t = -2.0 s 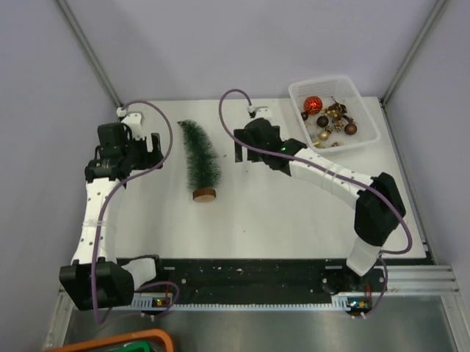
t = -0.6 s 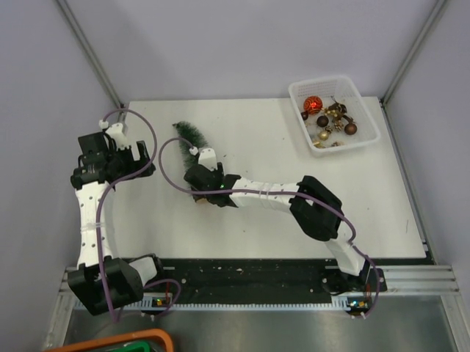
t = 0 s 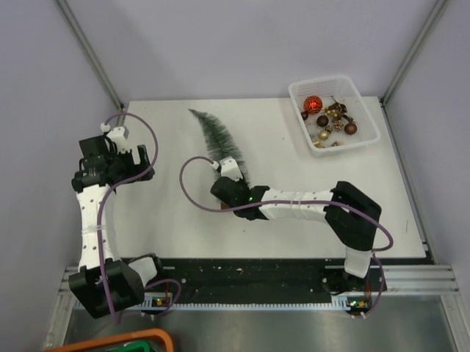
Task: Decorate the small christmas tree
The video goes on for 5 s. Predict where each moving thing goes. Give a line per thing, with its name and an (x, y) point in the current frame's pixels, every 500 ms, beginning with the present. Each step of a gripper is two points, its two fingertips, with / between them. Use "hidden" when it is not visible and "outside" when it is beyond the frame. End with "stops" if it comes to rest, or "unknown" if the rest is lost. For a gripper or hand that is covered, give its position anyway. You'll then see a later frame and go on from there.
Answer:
small green Christmas tree: (224, 159) (260, 162) (255, 162) (254, 162) (266, 166) (284, 173) (278, 174) (269, 176) (259, 183) (254, 185) (254, 183)
robot's right gripper: (233, 193)/(240, 190) (247, 194)/(256, 188) (219, 183)/(238, 171) (219, 196)/(234, 184) (238, 198)/(243, 192) (258, 213)/(275, 199) (288, 146)/(312, 145) (260, 155)/(280, 156) (253, 174)/(272, 173) (261, 170)/(281, 168) (319, 117)/(339, 126)

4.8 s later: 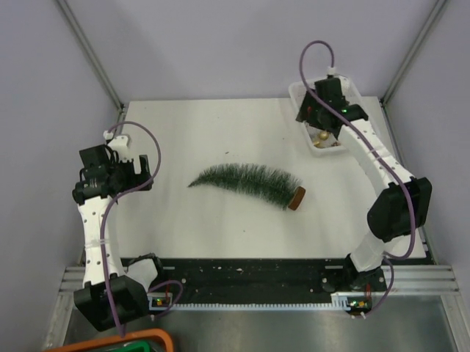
wire light string with clear battery box: (314, 130) (314, 130) (314, 130) (314, 130) (314, 130) (314, 130) (314, 130) (314, 130) (317, 120) (298, 130) (277, 142)
robot's left gripper: (125, 182)/(152, 181) (127, 183)/(154, 182) (128, 184)/(154, 183) (128, 185)/(154, 184) (129, 187)/(155, 186) (129, 187)/(155, 186) (129, 187)/(155, 186) (128, 188)/(154, 186) (132, 187)/(157, 187) (162, 173)/(186, 181) (180, 143)/(202, 152)
robot's right gripper: (301, 118)/(322, 125) (316, 136)/(334, 143) (321, 137)/(329, 141) (323, 141)/(326, 142) (329, 125)/(347, 131) (317, 144)/(337, 155) (322, 136)/(335, 148) (329, 143)/(329, 143) (324, 87)/(324, 87) (300, 24)/(300, 24) (252, 68)/(252, 68)

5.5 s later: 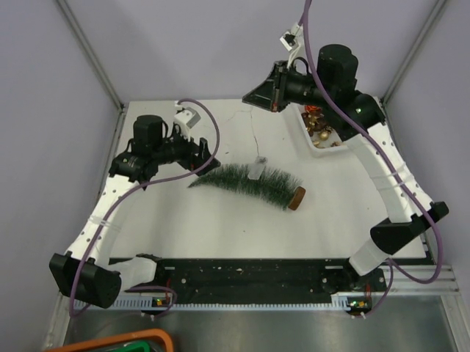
wire light string with clear battery box: (254, 154) (249, 169) (244, 184) (245, 185) (250, 196) (249, 206) (242, 205) (236, 204) (231, 204) (233, 205) (235, 202)
robot's left gripper: (202, 150)/(219, 163) (195, 146)/(213, 162) (201, 160)/(215, 179) (209, 170)/(209, 170) (202, 150)/(202, 150) (196, 161)/(196, 161) (186, 162)/(186, 163) (181, 158)/(181, 159) (180, 158)/(180, 159) (182, 161)/(182, 161) (190, 188)/(190, 188)
robot's right gripper: (242, 99)/(242, 99) (238, 124)/(238, 124) (235, 142)/(235, 142) (239, 153)/(239, 153) (245, 173)/(249, 168) (249, 172)/(266, 162) (268, 176)/(292, 171) (245, 199)/(262, 190) (223, 208)/(233, 200) (226, 198)/(228, 197) (242, 178)/(244, 178)

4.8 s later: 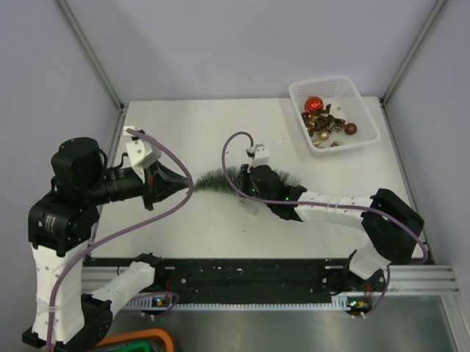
small green Christmas tree: (254, 185) (257, 173) (261, 166) (261, 166) (261, 166) (261, 167) (259, 169) (251, 174) (242, 178) (226, 181) (217, 180)
wire light string with clear battery box: (238, 205) (230, 199) (223, 216) (219, 215) (219, 217) (220, 220) (219, 219) (218, 219) (216, 219) (212, 214) (209, 209)
robot's left gripper: (190, 181)/(190, 181) (181, 203)/(181, 204) (184, 196)/(184, 197) (183, 191)/(183, 193) (180, 191)/(180, 192) (179, 186)/(179, 186) (177, 187)/(177, 188) (173, 189)/(173, 190) (168, 185)/(168, 186) (161, 175)/(162, 176) (153, 166)/(154, 167)
robot's right gripper: (234, 181)/(235, 180) (254, 180)/(257, 181) (258, 189)/(271, 189) (236, 200)/(250, 193) (229, 221)/(240, 209) (268, 201)/(293, 200) (291, 192)/(312, 199) (296, 193)/(299, 194) (288, 189)/(293, 190) (271, 185)/(276, 185) (266, 188)/(271, 188)

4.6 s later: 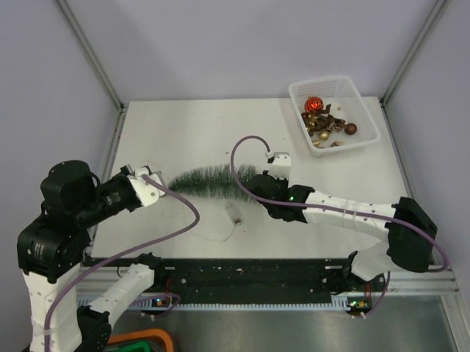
small green Christmas tree: (221, 183) (216, 180) (209, 187) (202, 194) (195, 201) (188, 217) (195, 229) (200, 230) (202, 226) (199, 227) (209, 220)
wire light string with clear battery box: (211, 213) (208, 208) (205, 205) (202, 203) (198, 201) (200, 207) (204, 219) (207, 217) (215, 215) (213, 213) (225, 209)
robot's left gripper: (160, 172)/(161, 173) (153, 166)/(154, 167) (151, 156)/(152, 158) (148, 142)/(149, 144) (159, 135)/(160, 137) (164, 126)/(165, 127) (164, 122)/(164, 123) (178, 111)/(178, 111) (198, 95)/(198, 95) (204, 86)/(205, 87) (205, 76)/(205, 77)
robot's right gripper: (268, 188)/(273, 188) (267, 182)/(272, 182) (267, 178)/(272, 179) (259, 187)/(264, 186) (244, 195)/(249, 194) (234, 207)/(239, 206) (244, 222)/(249, 220) (255, 220)/(259, 218) (258, 223)/(262, 222) (244, 221)/(248, 220) (262, 219)/(265, 219)

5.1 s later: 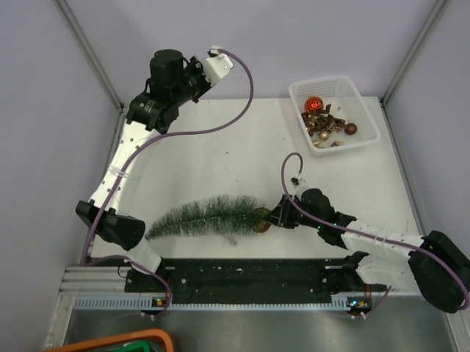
small green Christmas tree: (213, 218) (225, 220) (241, 191) (260, 152) (264, 141) (263, 148) (262, 152) (261, 145) (261, 162) (265, 175) (244, 203)
wire light string with clear battery box: (230, 208) (241, 208) (248, 199) (253, 186) (256, 181) (257, 185) (260, 189) (264, 173) (263, 180) (259, 187) (256, 200)
robot's left gripper: (205, 76)/(205, 76) (209, 78)/(209, 78) (210, 93)/(210, 93) (194, 130)/(194, 130) (193, 159)/(193, 159) (180, 175)/(180, 175) (167, 195)/(167, 195) (182, 186)/(182, 186) (183, 180)/(183, 181) (189, 155)/(189, 155) (200, 138)/(200, 138)
robot's right gripper: (264, 217)/(267, 218) (273, 220)/(274, 221) (270, 219)/(269, 218) (292, 179)/(292, 180) (300, 168)/(301, 171) (314, 172)/(316, 175) (308, 186)/(310, 189) (311, 171)/(315, 173) (310, 168)/(315, 168) (313, 174)/(319, 173) (294, 190)/(299, 188)

